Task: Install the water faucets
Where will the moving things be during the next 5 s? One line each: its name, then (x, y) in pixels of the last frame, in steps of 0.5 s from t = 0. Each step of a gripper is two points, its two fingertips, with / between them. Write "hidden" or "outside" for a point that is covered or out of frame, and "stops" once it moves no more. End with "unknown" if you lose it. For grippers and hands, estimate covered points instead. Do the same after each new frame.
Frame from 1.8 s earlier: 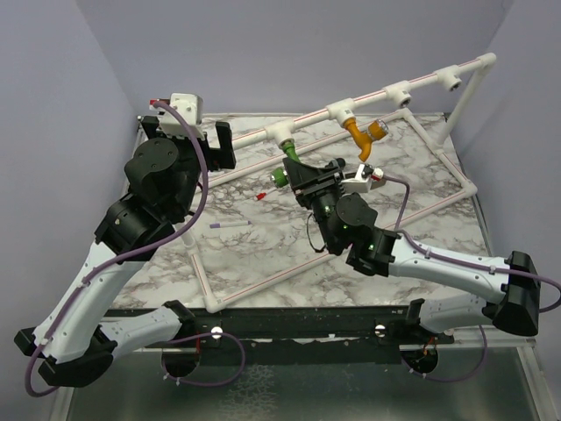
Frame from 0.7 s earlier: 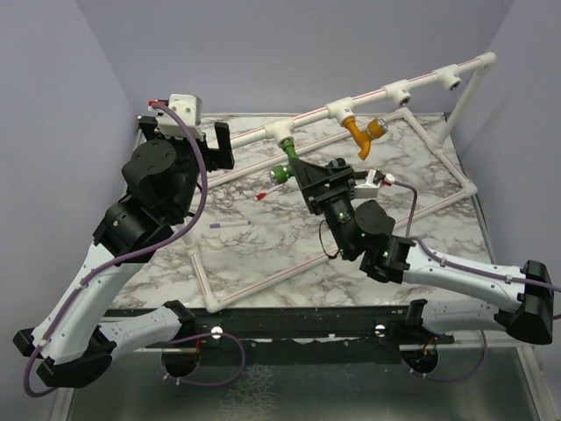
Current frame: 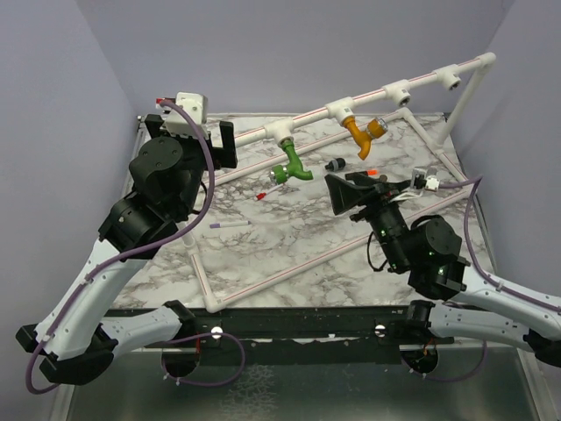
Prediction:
green faucet: (290, 165) (290, 165) (290, 165) (290, 165) (290, 165) (289, 164) (291, 162) (294, 160) (300, 159) stops
robot's left gripper: (187, 125)/(231, 129) (188, 125)/(232, 130) (188, 126)/(232, 131) (187, 127)/(231, 133) (185, 128)/(229, 134) (184, 128)/(228, 134) (184, 128)/(228, 134) (181, 128)/(225, 134) (178, 131)/(223, 137) (182, 134)/(226, 141) (184, 135)/(228, 142)
robot's right gripper: (329, 174)/(351, 172) (329, 193)/(362, 165) (311, 195)/(323, 165) (294, 184)/(298, 159) (288, 178)/(290, 159) (287, 167)/(289, 161) (287, 167)/(292, 161) (291, 162)/(301, 158) (297, 159)/(303, 160) (297, 159)/(298, 164) (298, 161)/(297, 166)

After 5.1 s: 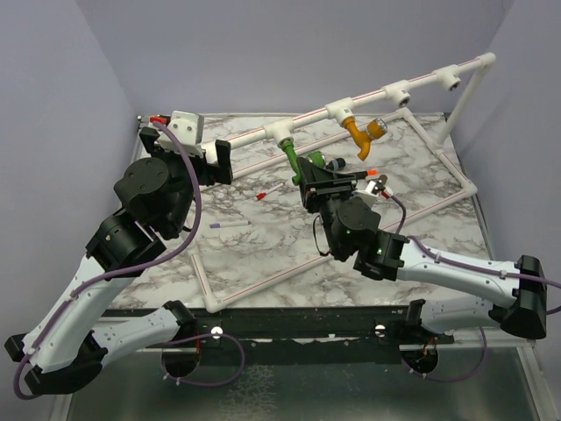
robot's right gripper: (299, 160)/(298, 168) (302, 168)/(305, 181) (319, 175)/(326, 182) (329, 178)/(351, 168) (311, 194)/(333, 163) (299, 186)/(306, 161) (292, 177)/(295, 160) (295, 165)/(297, 158) (292, 162)/(296, 156) (285, 162)/(294, 157) (286, 160)/(294, 160)

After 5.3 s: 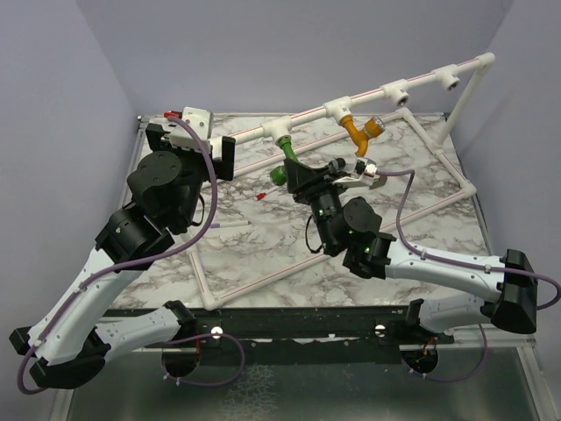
robot's right gripper: (288, 160)/(293, 162) (291, 158)/(292, 163) (286, 155)/(285, 160) (285, 155)/(284, 168) (294, 158)/(294, 173) (311, 157)/(316, 170) (314, 168)/(339, 163) (303, 191)/(328, 160) (290, 187)/(298, 161) (281, 170)/(287, 151) (281, 158)/(283, 153)

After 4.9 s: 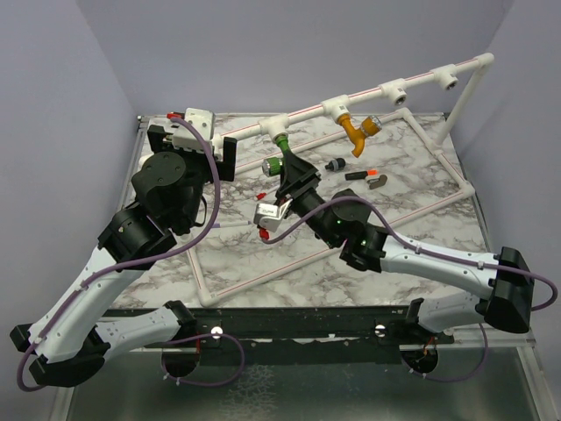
green faucet: (284, 159) (284, 156) (288, 153) (294, 153) stops
robot's left gripper: (183, 135)/(227, 142) (181, 135)/(226, 142) (179, 136)/(224, 143) (177, 137)/(222, 144) (169, 140)/(214, 147) (169, 141)/(215, 148) (173, 141)/(218, 148) (176, 141)/(221, 148) stops
robot's right gripper: (280, 161)/(283, 153) (280, 157)/(285, 151) (284, 154)/(292, 150) (288, 151)/(294, 153) (289, 151)/(289, 157) (290, 152)/(288, 162) (295, 161)/(298, 174) (313, 164)/(324, 167) (304, 177)/(332, 153) (292, 191)/(307, 158) (288, 176)/(294, 153)

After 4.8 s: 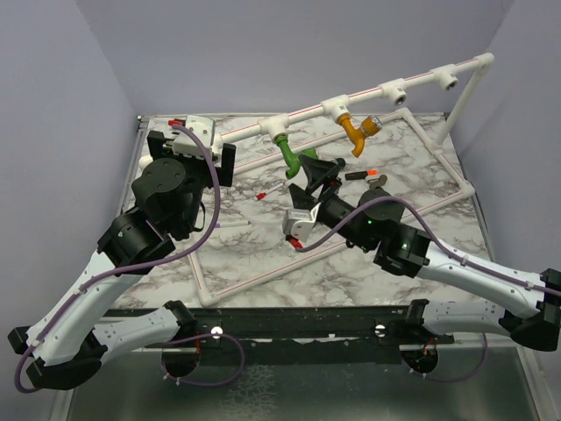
green faucet: (296, 156) (296, 156) (295, 155) (291, 156) (288, 158) stops
robot's left gripper: (181, 140)/(225, 147) (180, 140)/(224, 147) (178, 140)/(223, 147) (176, 140)/(221, 147) (172, 141)/(217, 147) (167, 141)/(213, 147) (163, 142)/(210, 148) (164, 142)/(211, 148) (167, 141)/(213, 148) (172, 141)/(217, 147) (173, 141)/(218, 147)
robot's right gripper: (289, 184)/(298, 157) (289, 167)/(296, 148) (288, 157)/(290, 150) (284, 157)/(290, 150) (279, 157)/(287, 154) (281, 156)/(286, 159) (282, 154)/(282, 159) (283, 153)/(282, 163) (298, 152)/(300, 168) (314, 160)/(330, 166) (310, 164)/(339, 145)

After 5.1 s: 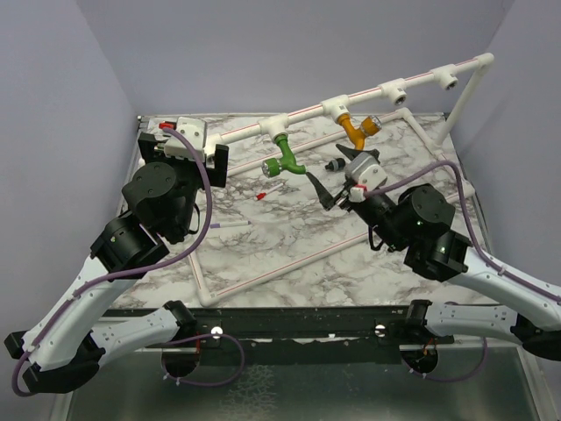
robot's left gripper: (173, 141)/(218, 147) (171, 141)/(216, 147) (168, 141)/(214, 147) (166, 141)/(212, 147) (164, 141)/(210, 147) (164, 141)/(210, 147) (157, 143)/(204, 147) (157, 144)/(203, 149) (157, 144)/(204, 149) (159, 144)/(206, 149) (169, 142)/(214, 149)
robot's right gripper: (307, 171)/(333, 146) (290, 186)/(299, 157) (285, 168)/(289, 149) (283, 156)/(285, 149) (281, 155)/(287, 149) (277, 155)/(286, 152) (279, 151)/(283, 154) (280, 150)/(279, 155) (277, 152)/(278, 165) (292, 158)/(298, 172) (304, 167)/(327, 161)

